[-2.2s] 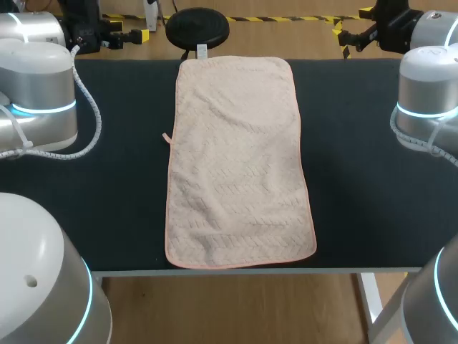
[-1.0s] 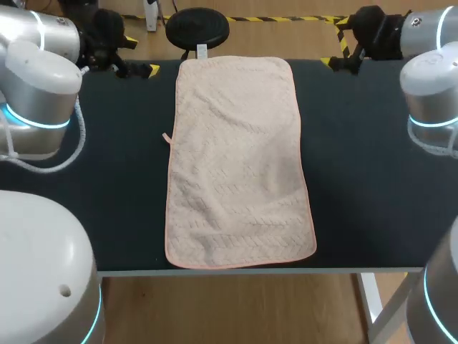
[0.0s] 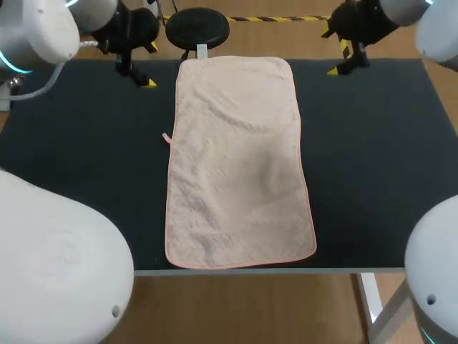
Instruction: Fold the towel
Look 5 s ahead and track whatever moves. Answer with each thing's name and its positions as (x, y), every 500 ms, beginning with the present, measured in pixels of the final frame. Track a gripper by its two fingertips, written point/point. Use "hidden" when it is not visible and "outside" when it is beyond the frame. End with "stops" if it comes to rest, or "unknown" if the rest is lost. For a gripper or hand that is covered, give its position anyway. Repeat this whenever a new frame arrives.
pink towel: (238, 163) (238, 163) (238, 163) (238, 163) (238, 163) (238, 163) (238, 163) (238, 163) (238, 162) (238, 156) (238, 131)
robot's left gripper: (156, 53)/(155, 84) (168, 79)/(163, 107) (177, 87)/(171, 113) (184, 95)/(179, 120) (189, 115)/(184, 137) (193, 117)/(190, 139) (193, 119)/(190, 140) (192, 123)/(191, 138) (193, 125)/(193, 125) (192, 108)/(192, 109) (187, 61)/(187, 62)
robot's right gripper: (328, 74)/(321, 42) (310, 100)/(303, 72) (304, 106)/(298, 79) (300, 118)/(295, 91) (290, 133)/(286, 109) (289, 139)/(285, 117) (288, 142)/(284, 121) (287, 140)/(285, 127) (287, 131)/(287, 130) (293, 114)/(293, 113) (293, 62)/(293, 61)

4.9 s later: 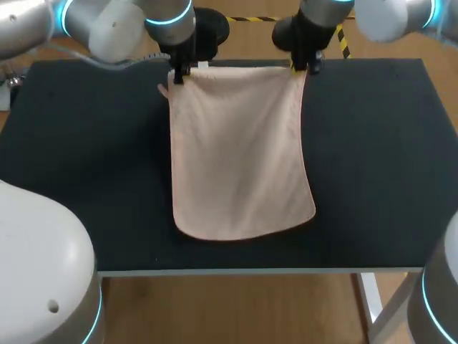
pink towel: (239, 142) (236, 86) (240, 35) (243, 50) (245, 80) (247, 104) (248, 115) (249, 127) (250, 131) stops
robot's left gripper: (189, 74)/(189, 74) (179, 0)/(179, 1) outside outside (187, 42)/(187, 42) (187, 85)/(187, 85) (198, 107)/(198, 107) (199, 103)/(199, 103) (200, 98)/(200, 98) (200, 91)/(199, 100) (196, 78)/(190, 98)
robot's right gripper: (293, 75)/(293, 74) (301, 15)/(301, 14) outside outside (310, 37)/(309, 36) (315, 87)/(314, 86) (309, 113)/(309, 113) (306, 104)/(305, 103) (304, 101)/(303, 100) (304, 98)/(301, 85) (306, 97)/(301, 73)

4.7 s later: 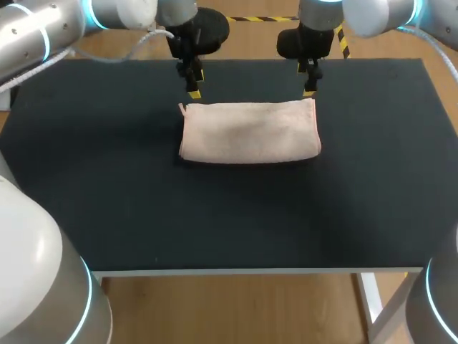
robot's left gripper: (202, 82)/(199, 97) (189, 77)/(183, 98) (174, 86)/(169, 110) (173, 89)/(171, 114) stops
robot's right gripper: (306, 97)/(301, 77) (306, 99)/(301, 74) (314, 102)/(309, 76) (321, 103)/(315, 78) (318, 102)/(314, 76) (303, 107)/(313, 84) (308, 115)/(328, 104) (307, 121)/(328, 125) (303, 118)/(320, 135) (299, 121)/(315, 136) (291, 121)/(307, 135)

